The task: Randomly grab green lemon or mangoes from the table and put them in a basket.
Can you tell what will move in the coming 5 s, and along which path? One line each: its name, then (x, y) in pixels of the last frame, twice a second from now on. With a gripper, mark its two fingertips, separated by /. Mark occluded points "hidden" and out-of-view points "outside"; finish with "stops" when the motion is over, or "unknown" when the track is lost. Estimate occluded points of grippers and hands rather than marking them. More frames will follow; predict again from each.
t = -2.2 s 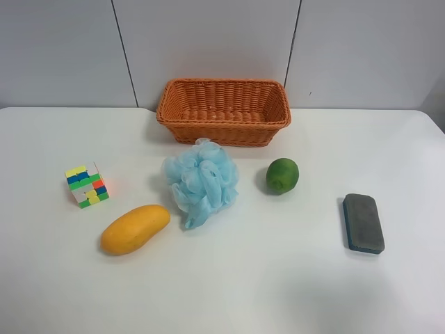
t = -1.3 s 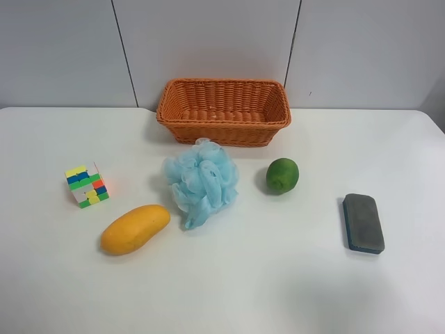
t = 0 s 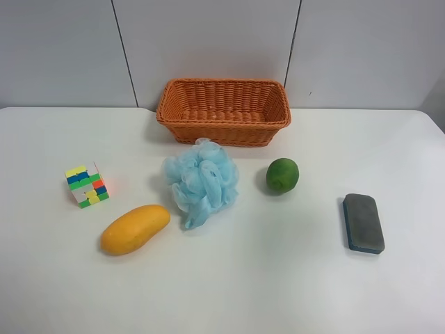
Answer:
green lemon: (282, 175) (282, 175) (282, 175) (282, 175) (282, 175) (282, 175) (282, 175) (288, 169) (305, 150) (295, 113) (264, 86)
black robot gripper: outside (331, 135)/(395, 119) (287, 164)/(341, 152) (272, 174)/(321, 163) (260, 179)/(307, 169) (258, 185)/(301, 175) (262, 187)/(299, 178) (268, 180)/(305, 173) (283, 162)/(325, 154) (273, 125)/(315, 119) (245, 95)/(281, 92)

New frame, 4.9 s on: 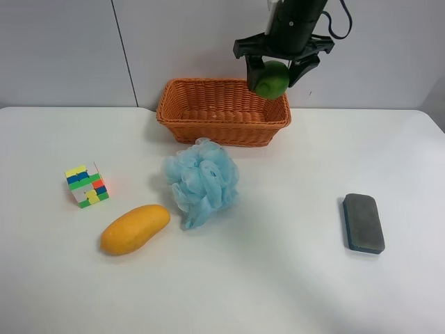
green lemon: (271, 80) (249, 97) (242, 105) (236, 106) stops
black robot gripper: (251, 90)/(289, 87) (232, 106)/(265, 102) (227, 114)/(257, 108) (223, 114)/(260, 108) (233, 91)/(280, 83) (256, 16)/(312, 14) (317, 20)/(378, 15) (444, 215)/(444, 198) outside outside outside

